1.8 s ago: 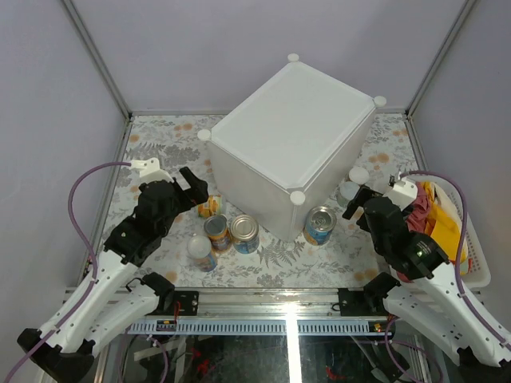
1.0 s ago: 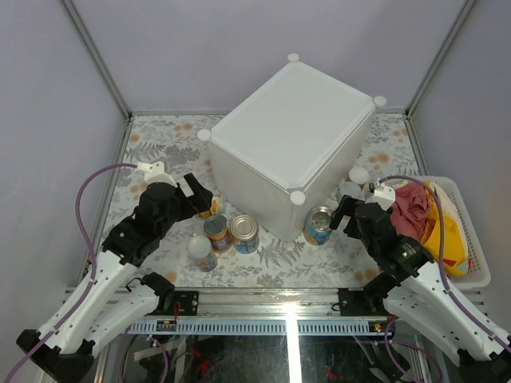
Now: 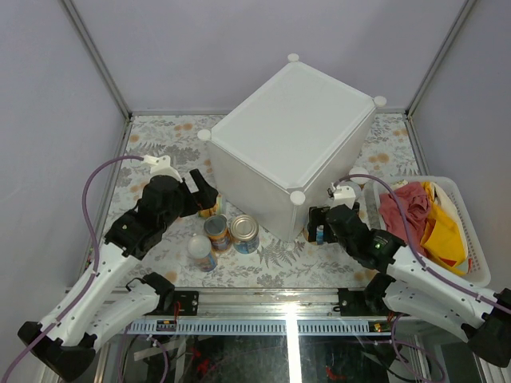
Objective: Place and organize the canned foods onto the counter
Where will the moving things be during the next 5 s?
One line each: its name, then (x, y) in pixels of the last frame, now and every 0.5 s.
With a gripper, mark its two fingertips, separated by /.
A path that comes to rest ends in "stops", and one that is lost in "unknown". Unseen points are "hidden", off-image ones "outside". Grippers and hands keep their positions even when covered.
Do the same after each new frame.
blue soup can with pull tab: (319, 226) (318, 223) (320, 223) (325, 225) (333, 220) (344, 198) (354, 173) (349, 147) (347, 116) (344, 79) (328, 59)
robot's right gripper: (308, 226)/(335, 223) (306, 221)/(333, 218) (307, 220)/(332, 216) (312, 224)/(338, 220) (319, 220)/(346, 214) (327, 195)/(358, 189) (341, 167)/(375, 161) (332, 142)/(369, 134) (330, 104)/(367, 99) (330, 66)/(362, 66) (313, 41)/(340, 42)

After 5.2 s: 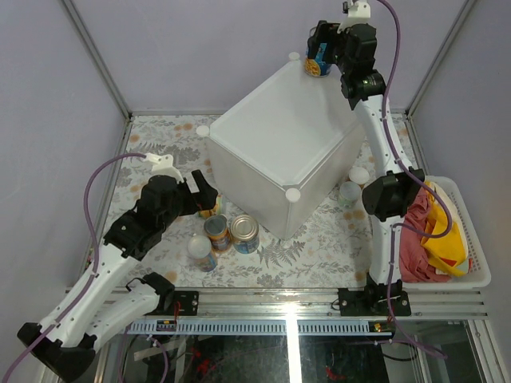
blue soup can with pull tab: (319, 52) (300, 56) (290, 58) (291, 57) stops
robot's right gripper: (309, 39)/(335, 40) (288, 45)/(315, 42) (278, 49)/(305, 43) (279, 48)/(306, 43) (281, 52)/(308, 46) (281, 52)/(309, 47) (281, 52)/(309, 46) (284, 47)/(313, 42) (286, 56)/(316, 51) (274, 86)/(305, 75) (262, 172)/(289, 148)

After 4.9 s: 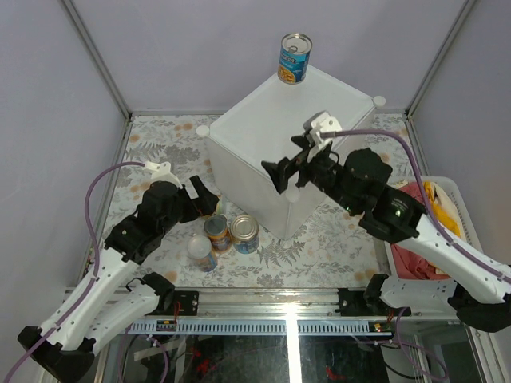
robot's left gripper: (192, 205)/(218, 198) (193, 205)/(218, 198) (192, 207)/(217, 200) (191, 209)/(217, 201) (190, 211)/(216, 204) (192, 212)/(217, 205) (194, 214)/(219, 208) (198, 220)/(222, 215) (199, 223)/(223, 218) (200, 222)/(223, 217) (199, 216)/(223, 209)
robot's right gripper: (262, 161)/(290, 138) (258, 225)/(278, 197) (255, 256)/(274, 231) (249, 256)/(269, 234) (244, 253)/(265, 233) (240, 247)/(263, 229) (237, 241)/(260, 224) (235, 235)/(258, 219) (233, 230)/(255, 215) (235, 232)/(255, 216) (240, 249)/(259, 228)

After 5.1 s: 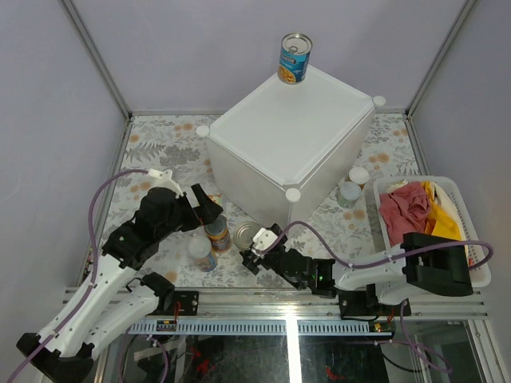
blue can with plain silver lid: (248, 241) (239, 237) (226, 221) (228, 179) (266, 111) (312, 84) (321, 78) (326, 74) (327, 71) stops
robot's left gripper: (199, 215)/(223, 209) (196, 214)/(220, 206) (192, 213)/(215, 203) (191, 213)/(215, 204) (191, 212)/(215, 204) (192, 213)/(216, 206) (191, 211)/(216, 204) (191, 210)/(215, 203) (190, 212)/(214, 205) stops
robot's right gripper: (241, 250)/(259, 229) (229, 255)/(245, 227) (214, 240)/(232, 207) (214, 180)/(239, 152) (252, 110)/(282, 93) (300, 82)/(330, 74) (310, 76)/(339, 71) (315, 70)/(344, 65) stops

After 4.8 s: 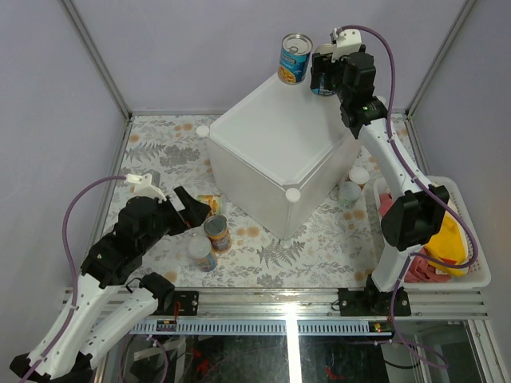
robot's left gripper: (188, 214)/(212, 207) (187, 215)/(211, 208) (187, 215)/(210, 208) (188, 216)/(212, 209) (189, 216)/(212, 208) (188, 215)/(212, 208) (190, 216)/(213, 207) (181, 220)/(205, 206) (174, 221)/(198, 205) (174, 223)/(198, 206) (173, 226)/(196, 209)
robot's right gripper: (314, 68)/(342, 63) (313, 68)/(342, 63) (313, 69)/(343, 64) (316, 66)/(347, 61) (320, 61)/(352, 56) (324, 47)/(360, 40) (244, 108)/(278, 84) (211, 207)/(234, 175) (205, 234)/(226, 205) (206, 234)/(226, 209) (205, 236)/(224, 213)

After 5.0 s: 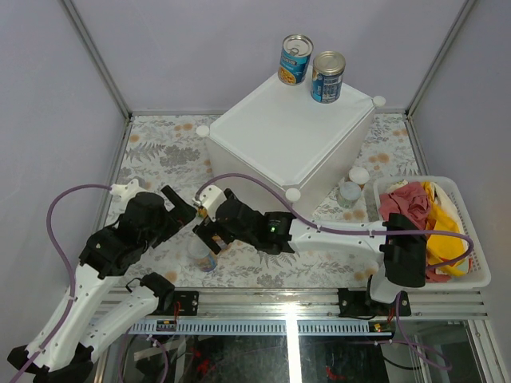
slim can with white plastic lid: (202, 253) (202, 253) (202, 253) (202, 253) (202, 253) (202, 253) (201, 253) (200, 253) (200, 252) (205, 253) (198, 241)
robot's left gripper: (173, 227)/(196, 209) (169, 229)/(193, 211) (169, 210)/(195, 195) (163, 168)/(191, 159) (163, 167)/(192, 159) (164, 167)/(192, 159) (164, 168)/(191, 159) (164, 170)/(192, 162) (161, 170)/(188, 162) (159, 174)/(185, 165) (153, 171)/(180, 160)
robot's right gripper: (205, 237)/(224, 213) (200, 256)/(215, 228) (197, 263)/(210, 234) (191, 264)/(203, 234) (190, 263)/(200, 234) (196, 268)/(207, 240) (198, 269)/(209, 243) (189, 265)/(202, 240) (189, 259)/(200, 240) (200, 264)/(208, 243) (186, 247)/(196, 222)

